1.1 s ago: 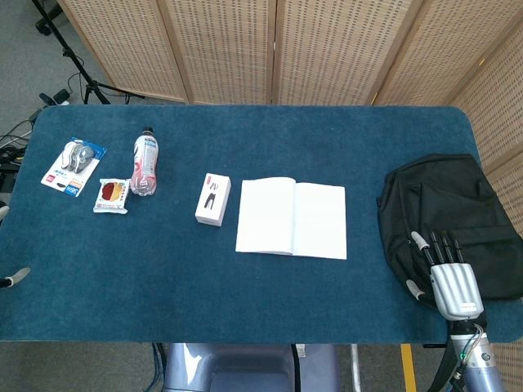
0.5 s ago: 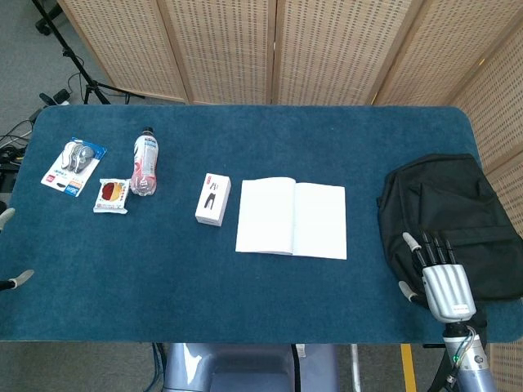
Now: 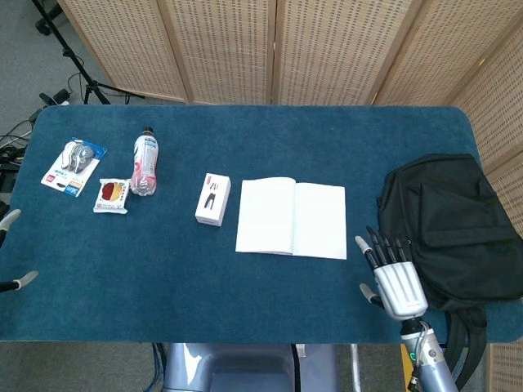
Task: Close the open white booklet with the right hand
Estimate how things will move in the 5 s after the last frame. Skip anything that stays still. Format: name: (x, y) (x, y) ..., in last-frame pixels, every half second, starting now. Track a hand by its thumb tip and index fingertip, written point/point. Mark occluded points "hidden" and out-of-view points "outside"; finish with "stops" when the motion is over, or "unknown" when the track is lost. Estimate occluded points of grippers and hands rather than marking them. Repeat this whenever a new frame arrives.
white booklet with yellow stripe: (292, 218) (292, 218) (292, 218) (292, 218) (292, 218) (292, 218) (292, 218) (292, 218) (292, 217) (293, 216) (298, 207)
left robot hand: (37, 273)/(20, 211) (38, 272)/(21, 211) (38, 272)/(20, 211) (38, 273)/(21, 211) (40, 273)/(23, 211) (43, 275)/(28, 213) (44, 276)/(30, 213) (46, 276)/(32, 214) (47, 276)/(34, 214) stops
right robot hand: (361, 285)/(357, 238) (307, 275)/(299, 230) (280, 268)/(271, 223) (275, 265)/(267, 220) (270, 264)/(262, 220) (268, 262)/(260, 218) (268, 258)/(260, 215) (270, 255)/(261, 212) (269, 253)/(263, 211) (270, 252)/(266, 209) (277, 241)/(277, 203)

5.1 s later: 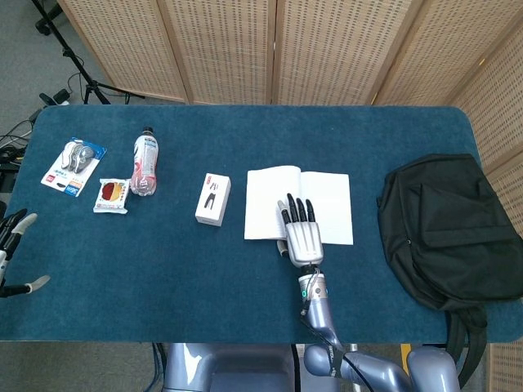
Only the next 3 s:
white booklet with yellow stripe: (299, 206) (302, 200) (312, 191) (324, 189) (327, 198) stops
left robot hand: (49, 277)/(36, 215) (49, 277)/(37, 215) (50, 278)/(38, 215) (51, 278)/(38, 216) (51, 277)/(39, 216) (56, 278)/(44, 217) (64, 278)/(51, 218)
right robot hand: (279, 239)/(279, 202) (284, 231)/(288, 196) (295, 220)/(307, 187) (311, 210)/(325, 179) (321, 205)/(335, 170) (351, 220)/(357, 181) (386, 240)/(384, 200)

